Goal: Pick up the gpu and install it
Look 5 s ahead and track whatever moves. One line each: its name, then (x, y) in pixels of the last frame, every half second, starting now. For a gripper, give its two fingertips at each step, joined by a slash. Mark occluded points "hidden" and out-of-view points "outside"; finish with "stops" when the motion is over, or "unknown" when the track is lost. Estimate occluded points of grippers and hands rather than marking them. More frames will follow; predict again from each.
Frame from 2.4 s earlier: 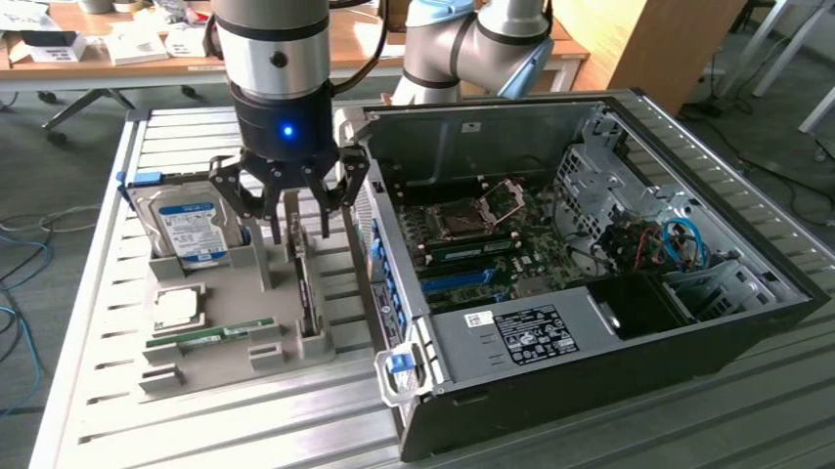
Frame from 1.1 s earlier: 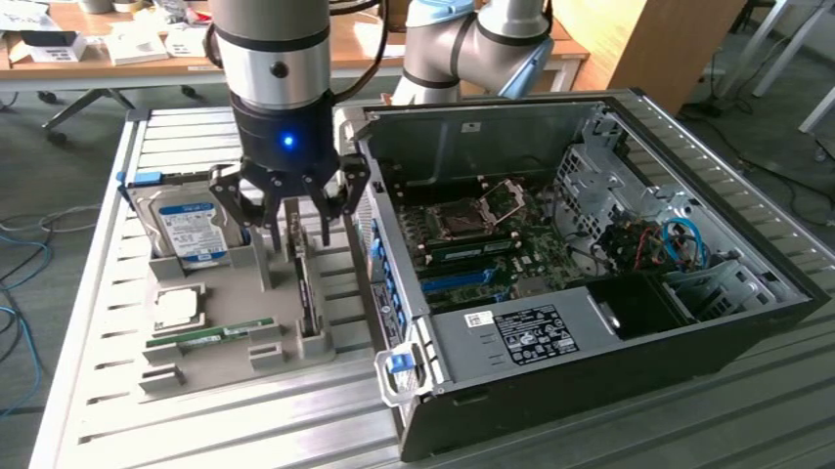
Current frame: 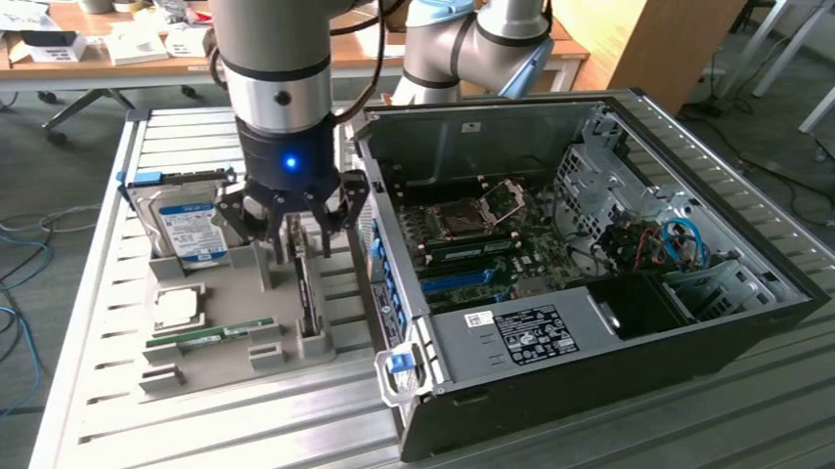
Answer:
gripper: (326, 252)/(284, 258) (326, 257)/(285, 263) (326, 259)/(285, 265) (324, 262)/(283, 268) (325, 267)/(284, 273) (325, 271)/(285, 278) stops

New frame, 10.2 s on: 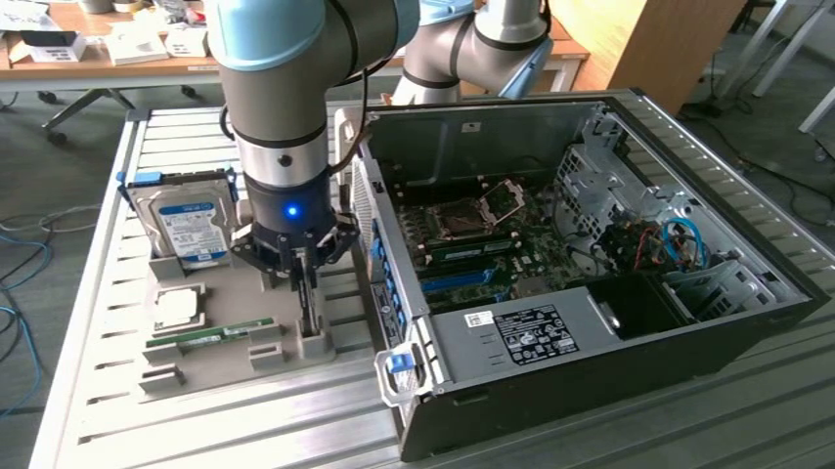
graphics card: (304, 292) (304, 291) (304, 291) (304, 290) (304, 288) (303, 285) (303, 281) (302, 276) (301, 270) (300, 264) (299, 259)
gripper: (313, 283)/(299, 285) (313, 283)/(299, 285) (313, 283)/(299, 285) (313, 282)/(299, 284) (312, 280)/(298, 282) (312, 276)/(298, 279) (311, 272)/(297, 274) (311, 267)/(296, 269) (310, 261)/(295, 263) (309, 255)/(294, 257) (309, 251)/(294, 254)

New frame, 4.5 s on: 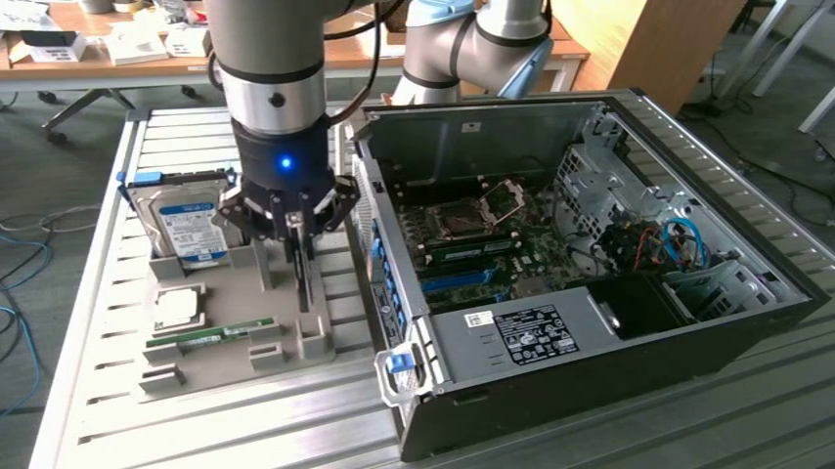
graphics card: (300, 264) (299, 259) (298, 254) (298, 249) (297, 246) (297, 245) (297, 243) (296, 241) (296, 238) (295, 233) (295, 229)
gripper: (309, 255)/(294, 257) (309, 251)/(294, 254) (308, 246)/(293, 248) (307, 241)/(292, 243) (307, 237)/(291, 240) (307, 235)/(291, 237) (307, 234)/(291, 236) (306, 234)/(291, 236) (306, 231)/(290, 233) (306, 227)/(290, 229) (305, 223)/(289, 225)

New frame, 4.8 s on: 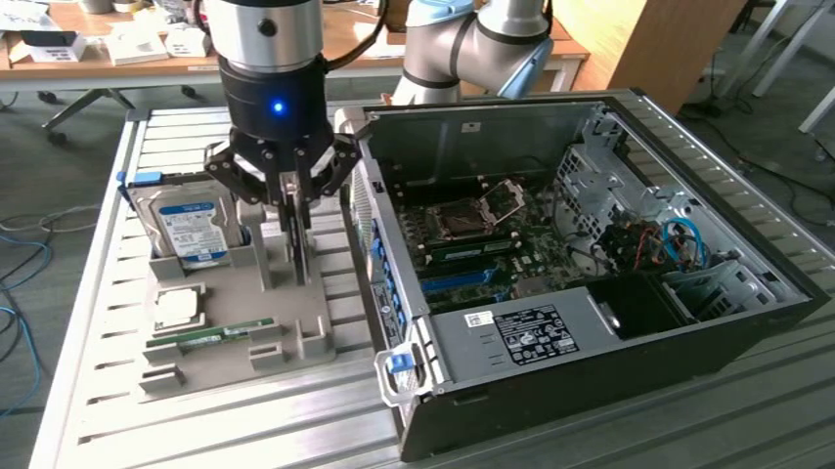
graphics card: (295, 231) (295, 226) (295, 223) (294, 219) (294, 216) (294, 213) (293, 209) (292, 204) (291, 198) (290, 193) (289, 189)
gripper: (305, 225)/(289, 227) (305, 220)/(288, 222) (304, 218)/(288, 220) (304, 215)/(287, 217) (304, 211)/(287, 213) (303, 209)/(286, 211) (303, 207)/(286, 209) (302, 203)/(285, 205) (302, 197)/(285, 199) (301, 191)/(283, 192) (300, 184)/(282, 186)

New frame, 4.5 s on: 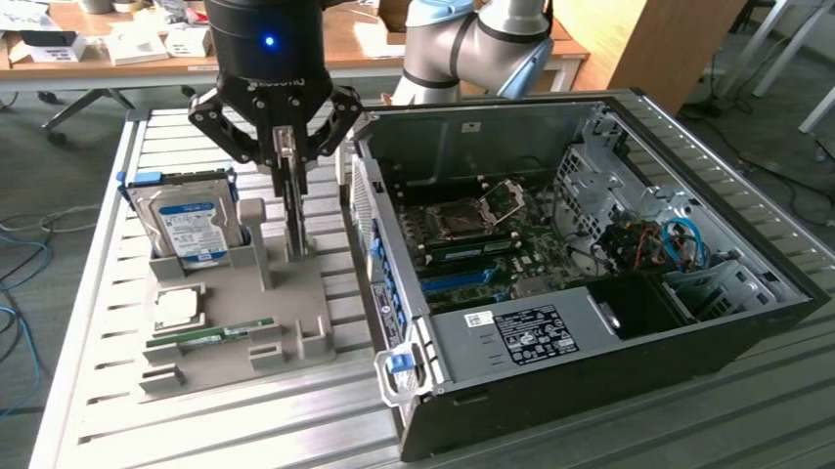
graphics card: (290, 193) (289, 189) (288, 185) (288, 180) (287, 176) (287, 173) (287, 171) (287, 169) stops
gripper: (301, 191)/(283, 192) (300, 184)/(282, 186) (300, 180)/(282, 181) (299, 176)/(281, 178) (299, 174)/(281, 176) (299, 172)/(280, 174) (299, 171)/(280, 172) stops

